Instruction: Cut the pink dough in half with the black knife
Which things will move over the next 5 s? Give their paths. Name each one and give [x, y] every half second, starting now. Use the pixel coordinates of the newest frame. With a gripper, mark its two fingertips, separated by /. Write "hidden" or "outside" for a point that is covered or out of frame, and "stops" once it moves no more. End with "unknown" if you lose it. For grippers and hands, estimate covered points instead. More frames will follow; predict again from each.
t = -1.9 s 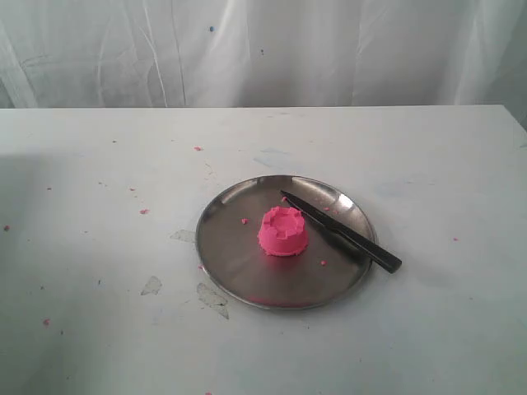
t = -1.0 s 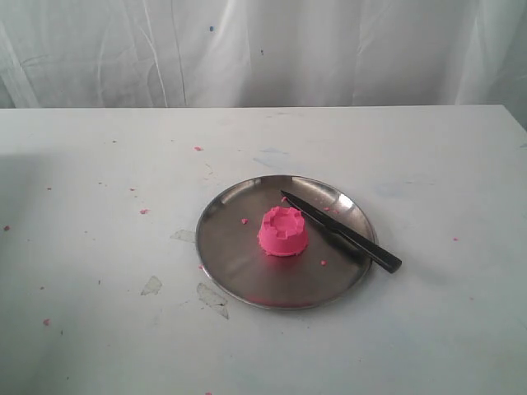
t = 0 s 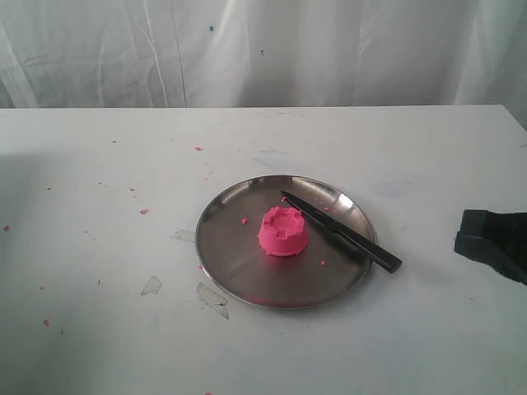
black knife: [342, 232] [342, 232] [342, 232] [342, 232] [342, 233] [340, 238] [337, 253] stops
robot's right gripper: [462, 243]/[462, 243] [416, 170]/[416, 170] [394, 242]/[394, 242] [366, 251]/[388, 238] [370, 263]/[390, 248] [380, 278]/[393, 267] [373, 300]/[389, 291] [373, 302]/[389, 293] [356, 254]/[374, 247] [466, 250]/[466, 250] [391, 244]/[393, 246]

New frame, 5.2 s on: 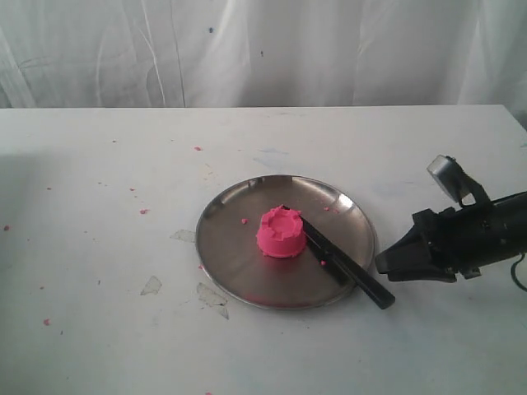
black knife: [338, 257] [338, 257] [337, 258] [337, 259] [335, 259] [336, 259] [332, 259] [327, 261] stops
robot's right gripper: [375, 263]/[384, 271] [373, 272]/[385, 282] [363, 279]/[375, 288] [366, 284]/[379, 293] [357, 291]/[370, 299] [352, 300]/[365, 309] [351, 294]/[364, 304] [348, 285]/[361, 296] [333, 252]/[342, 259] [343, 296]/[358, 285] [335, 276]/[350, 260]

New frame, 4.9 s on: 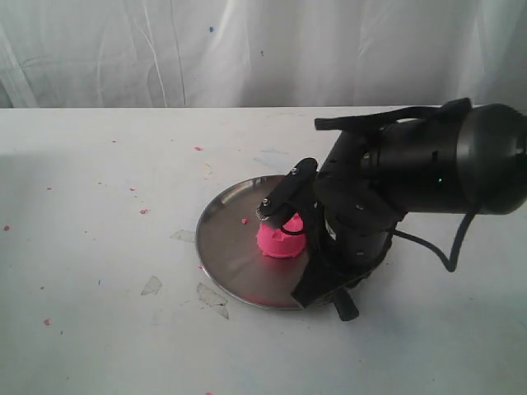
black knife: [324, 262] [324, 262] [325, 261] [335, 250] [349, 253] [352, 274] [350, 264] [346, 278] [336, 298] stops
pink dough: [281, 233] [281, 233] [277, 236] [270, 239] stops
robot's right gripper: [341, 274]/[355, 258] [308, 278]/[332, 253] [323, 288]/[342, 270] [350, 265]/[362, 253] [358, 275]/[372, 265] [348, 299]/[361, 289] [345, 271]/[359, 272] [341, 300]/[352, 304] [336, 289]/[353, 295] [344, 303]/[357, 294] [307, 295]/[327, 287]

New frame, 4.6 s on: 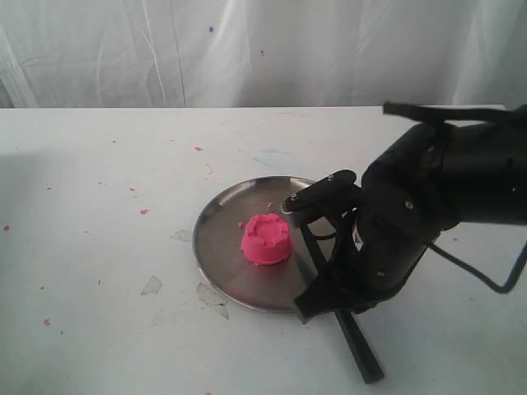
black knife: [336, 298] [336, 298] [336, 298] [336, 298] [336, 298] [338, 249] [384, 236] [361, 234] [318, 232] [317, 225] [329, 237]
robot's left gripper: outside outside outside outside outside outside outside outside outside outside [141, 134]/[143, 135]
robot's right gripper: [345, 301]/[359, 292] [305, 293]/[325, 285] [342, 304]/[361, 288] [332, 332]/[358, 308] [336, 321]/[365, 300] [353, 278]/[364, 271] [417, 269]/[428, 262] [330, 291]/[339, 286] [315, 261]/[324, 256] [314, 247]/[324, 242] [335, 252]/[345, 244]

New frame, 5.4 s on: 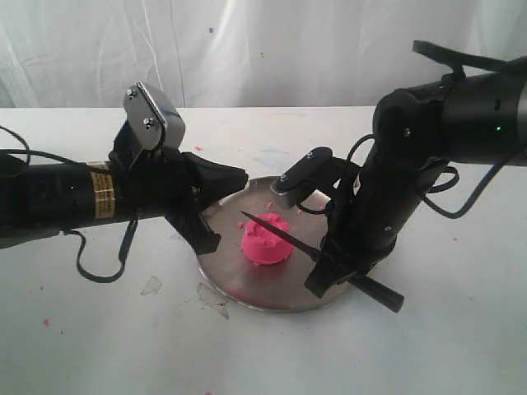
black knife: [323, 258] [307, 246] [305, 247] [304, 249] [304, 249] [304, 249] [304, 249] [303, 249] [303, 252] stops
robot's left gripper: [246, 181]/[247, 183] [257, 174]/[259, 175] [262, 188]/[264, 189] [270, 185]/[271, 186] [265, 188]/[267, 190] [261, 201]/[263, 202] [259, 200]/[261, 201] [258, 200]/[260, 202] [260, 202]/[262, 203] stops
robot's right gripper: [332, 277]/[339, 268] [316, 264]/[323, 256] [308, 263]/[316, 256] [308, 266]/[316, 259] [308, 266]/[316, 259] [308, 266]/[316, 259] [308, 266]/[316, 259] [307, 265]/[316, 258] [307, 271]/[315, 264] stops

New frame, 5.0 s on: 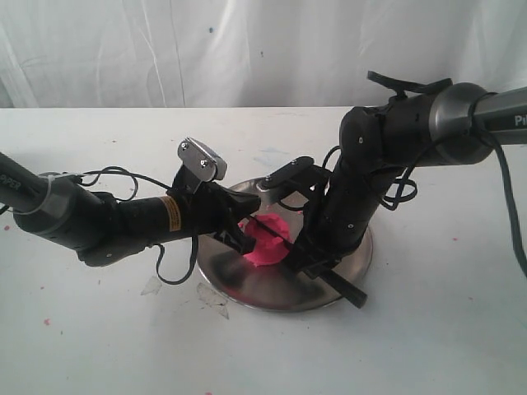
robot's left gripper: [258, 205]/[260, 206] [258, 206]/[260, 207] [257, 207]/[259, 208] [257, 208]/[258, 210] [255, 211]/[256, 212] [253, 213]/[255, 215] [251, 216]/[253, 217] [251, 216]/[253, 217] [251, 216]/[253, 217] [261, 206]/[263, 208] [260, 172]/[262, 174]

